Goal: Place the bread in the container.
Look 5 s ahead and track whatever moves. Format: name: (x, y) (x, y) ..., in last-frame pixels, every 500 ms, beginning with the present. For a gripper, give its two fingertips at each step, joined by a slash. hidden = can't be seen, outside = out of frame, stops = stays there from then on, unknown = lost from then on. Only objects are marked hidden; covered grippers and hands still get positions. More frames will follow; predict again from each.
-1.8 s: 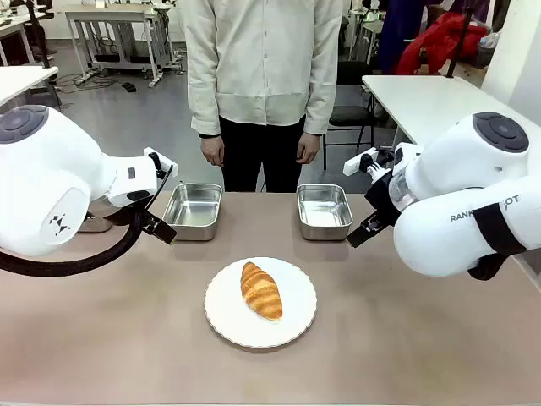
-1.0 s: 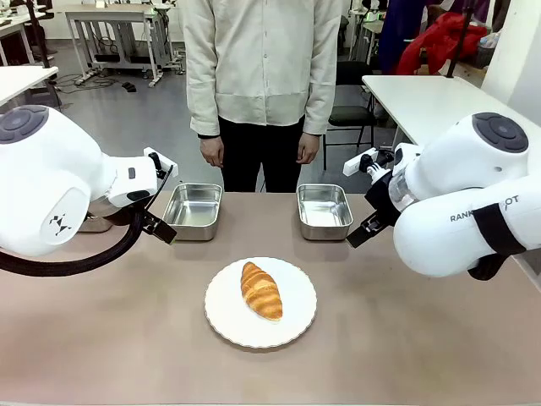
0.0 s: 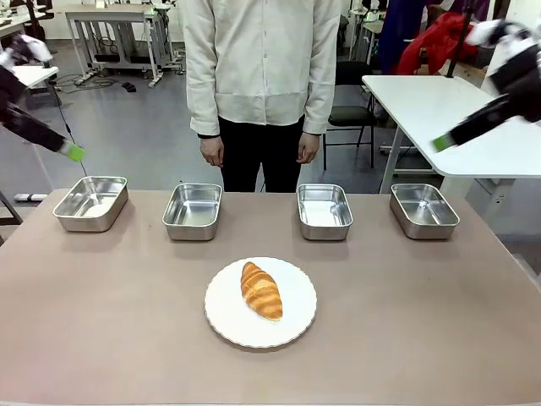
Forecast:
robot's left gripper: (83, 160)/(62, 146) (36, 158)/(28, 141) (33, 151)/(23, 136) outside outside outside stops
robot's right gripper: (455, 134)/(428, 148) (508, 131)/(491, 146) (507, 126)/(487, 142) (539, 105)/(527, 117) outside/(539, 104) stops

